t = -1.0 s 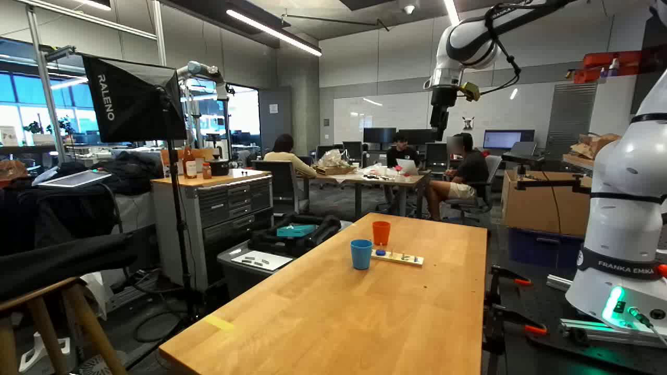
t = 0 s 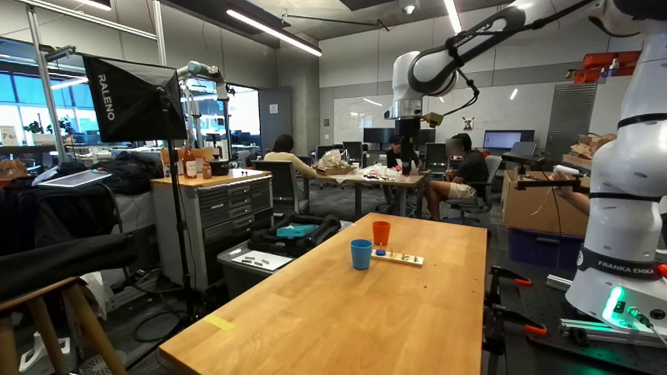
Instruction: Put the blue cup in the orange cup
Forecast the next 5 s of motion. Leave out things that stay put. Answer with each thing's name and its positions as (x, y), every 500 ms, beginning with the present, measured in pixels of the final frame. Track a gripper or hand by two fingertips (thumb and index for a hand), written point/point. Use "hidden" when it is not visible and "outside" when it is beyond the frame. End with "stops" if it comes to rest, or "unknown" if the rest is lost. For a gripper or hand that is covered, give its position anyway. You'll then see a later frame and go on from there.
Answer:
blue cup: (361, 254) (361, 254) (361, 254) (361, 254) (362, 254) (365, 254) (362, 252) (352, 228) (360, 219) (373, 215) (383, 212)
human hand: (560, 172)/(551, 176) (539, 186)/(530, 191) (528, 190)/(521, 197) (527, 194)/(518, 200) (527, 195)/(518, 201) (527, 195)/(519, 201) (532, 189)/(524, 195) (547, 182)/(539, 187) (552, 186)/(545, 191) (555, 194)/(547, 199) (557, 201)/(548, 205)
gripper: (409, 170)/(408, 173) (383, 203)/(381, 211) (370, 225)/(368, 234) (366, 240)/(364, 251) (367, 251)/(366, 262) (366, 259)/(365, 262) (362, 251)/(362, 252) (350, 224)/(350, 225) (355, 201)/(354, 201) (377, 201)/(377, 201) (380, 207)/(380, 208)

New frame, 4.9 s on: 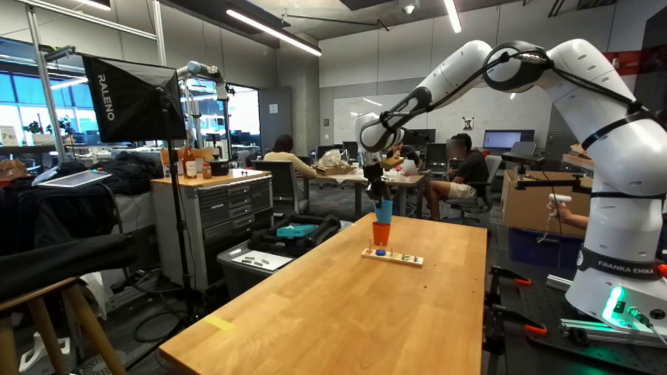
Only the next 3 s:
blue cup: (384, 211) (383, 212) (382, 213) (381, 220) (381, 227) stops
human hand: (558, 201)/(548, 205) (557, 201)/(547, 206) (556, 201)/(546, 206) (560, 188)/(550, 193) (565, 174)/(555, 178) (572, 155)/(563, 161) (579, 170)/(570, 175)
gripper: (380, 207)/(380, 207) (380, 209)/(379, 210) (379, 208)/(378, 209) (381, 207)/(375, 210) (378, 200)/(368, 207) (366, 188)/(360, 194) (359, 168)/(354, 173)

